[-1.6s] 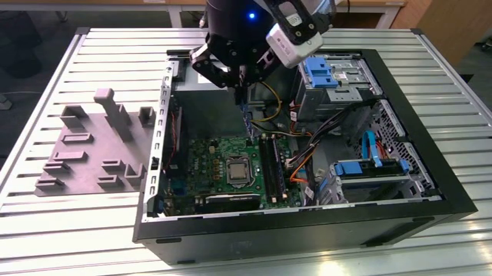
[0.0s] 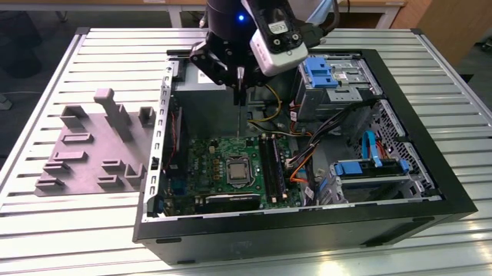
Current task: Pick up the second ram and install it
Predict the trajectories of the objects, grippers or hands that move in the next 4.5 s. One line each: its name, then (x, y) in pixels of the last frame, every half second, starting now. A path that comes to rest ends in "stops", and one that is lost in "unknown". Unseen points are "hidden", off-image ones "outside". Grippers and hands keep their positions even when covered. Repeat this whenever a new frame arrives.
RAM stick: (239, 117) (239, 117) (239, 117) (239, 117) (239, 117) (240, 119) (242, 120) (244, 122) stops

